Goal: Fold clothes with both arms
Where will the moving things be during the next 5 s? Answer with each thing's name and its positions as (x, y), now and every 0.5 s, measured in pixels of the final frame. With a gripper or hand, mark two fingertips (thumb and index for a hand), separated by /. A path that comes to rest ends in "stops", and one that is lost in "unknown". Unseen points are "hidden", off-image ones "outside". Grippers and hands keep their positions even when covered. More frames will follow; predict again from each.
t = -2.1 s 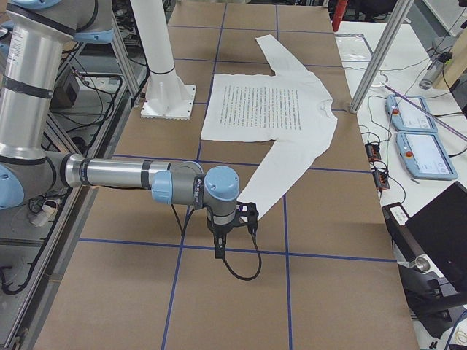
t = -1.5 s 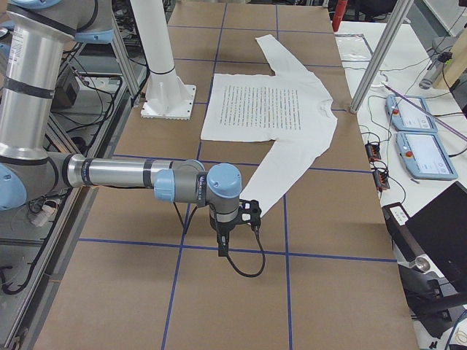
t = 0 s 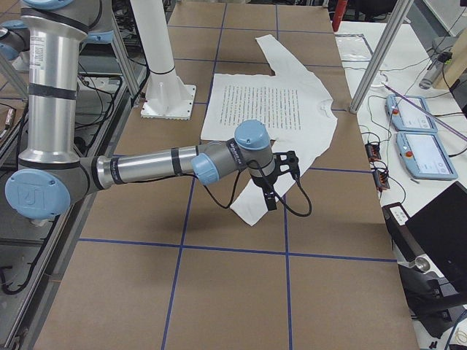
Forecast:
robot's right gripper: (270, 180)/(272, 202) (264, 189)/(263, 205) (261, 206)/(261, 220) (258, 209)/(257, 222) (255, 212)/(254, 225) (253, 215)/(252, 226) (256, 214)/(256, 215) (272, 190)/(272, 190) (298, 132)/(298, 133) (306, 86)/(306, 86) (310, 62)/(310, 62)

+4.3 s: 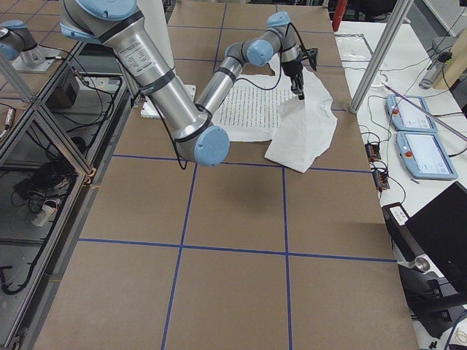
robot's left gripper: outside outside outside outside outside outside (272, 11)/(267, 17) (265, 26)/(260, 32) (262, 33)/(258, 39) (261, 36)/(257, 41) (260, 38)/(256, 42)
robot's right gripper: (301, 106)/(301, 106) (312, 70)/(312, 70) (298, 62)/(298, 63) (288, 59)/(287, 65) (293, 57)/(291, 68) (302, 70)/(300, 81) (291, 99)/(295, 113) (281, 126)/(287, 143) (279, 133)/(285, 150) stops

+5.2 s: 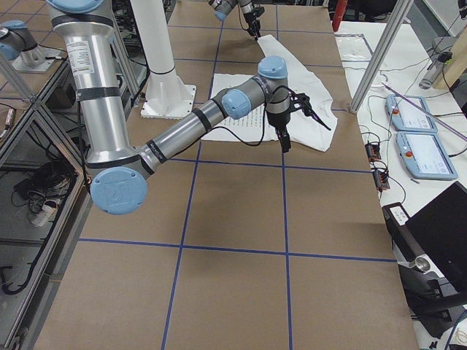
robot's left gripper: (259, 39)/(257, 41) (258, 40)/(258, 40) (260, 40)/(260, 40) (280, 39)/(280, 39) (301, 45)/(301, 45) (307, 60)/(307, 60) (290, 88)/(290, 88) (274, 107)/(274, 107) (275, 99)/(271, 103) (292, 60)/(284, 67) (299, 33)/(289, 39)
robot's right gripper: (279, 135)/(285, 152) (279, 134)/(285, 151) (279, 134)/(285, 151) (279, 135)/(286, 152) (280, 135)/(286, 152) (280, 136)/(286, 153) (280, 137)/(287, 154) (280, 139)/(286, 156) (284, 131)/(289, 148) (285, 110)/(287, 123) (285, 100)/(286, 110)

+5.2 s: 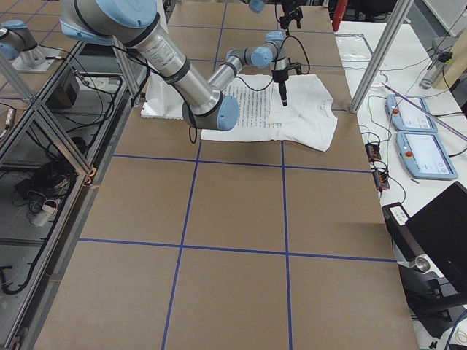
robot's left gripper: (299, 30)/(288, 37) (296, 30)/(286, 36) (296, 30)/(286, 36) (296, 30)/(286, 36) (295, 30)/(285, 36) (295, 30)/(285, 37) (295, 31)/(285, 37) (295, 31)/(285, 36) (295, 30)/(285, 36) (289, 32)/(281, 38) (265, 38)/(258, 42)
robot's right gripper: (284, 99)/(285, 107) (282, 104)/(283, 109) (282, 108)/(283, 113) (284, 111)/(285, 115) (282, 112)/(283, 115) (283, 113)/(283, 113) (288, 118)/(288, 118) (287, 128)/(287, 128) (285, 129)/(287, 131) (275, 116)/(278, 125) (252, 122)/(252, 135)

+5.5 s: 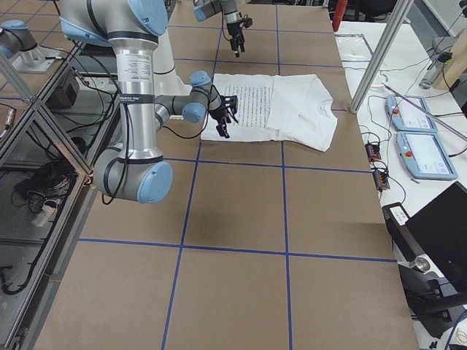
robot's left gripper: (240, 56)/(235, 61) (226, 66)/(223, 72) (222, 71)/(220, 75) (219, 73)/(217, 77) (218, 74)/(217, 77) (218, 75)/(217, 77) (218, 75)/(218, 75) stops
robot's right gripper: (228, 124)/(227, 138) (224, 126)/(223, 139) (224, 127)/(223, 140) (223, 127)/(222, 140) (223, 128)/(222, 141) (223, 129)/(222, 142) (223, 129)/(221, 143) (217, 128)/(215, 141) (211, 134)/(209, 143) (207, 135)/(205, 143) (204, 137)/(204, 138)

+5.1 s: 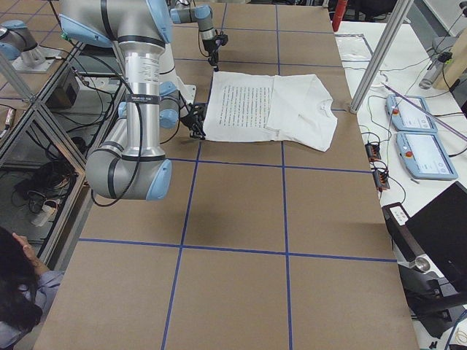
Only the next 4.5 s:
white long-sleeved printed shirt: (271, 110) (267, 109) (264, 108) (268, 108) (275, 109) (279, 111) (282, 113) stops
person's hand: (23, 246)/(13, 233) outside outside outside outside outside outside outside outside (53, 253)/(50, 259)
robot's left gripper: (217, 72)/(217, 72) (215, 68)/(215, 68) (212, 43)/(212, 43) (236, 40)/(236, 40) (265, 42)/(265, 42) (283, 52)/(283, 52) (298, 63)/(298, 63) (306, 69)/(306, 69) (309, 69)/(309, 69) (310, 67)/(310, 67)
robot's right gripper: (204, 137)/(204, 138) (202, 129)/(202, 129) (194, 107)/(194, 108) (214, 97)/(214, 98) (252, 99)/(252, 100) (287, 108)/(287, 108) (302, 119)/(302, 120) (305, 127)/(305, 128) (307, 131)/(307, 131) (309, 131)/(309, 132)

